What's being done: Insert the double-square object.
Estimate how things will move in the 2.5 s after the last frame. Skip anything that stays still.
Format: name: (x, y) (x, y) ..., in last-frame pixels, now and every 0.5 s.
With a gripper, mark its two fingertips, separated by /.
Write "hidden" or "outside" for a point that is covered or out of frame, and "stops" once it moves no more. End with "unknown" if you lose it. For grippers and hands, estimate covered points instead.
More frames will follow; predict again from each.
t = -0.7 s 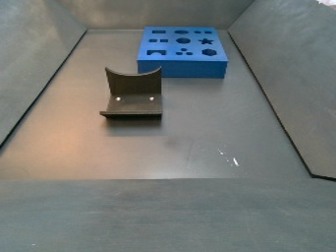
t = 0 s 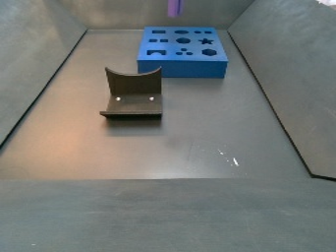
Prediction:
purple double-square peg: (175, 5) (169, 8) (159, 19) (158, 22) (159, 24) (160, 38)
robot gripper: outside outside (165, 17)/(164, 14) (163, 20)/(163, 16) (163, 22)/(162, 18) (164, 38)/(163, 34)

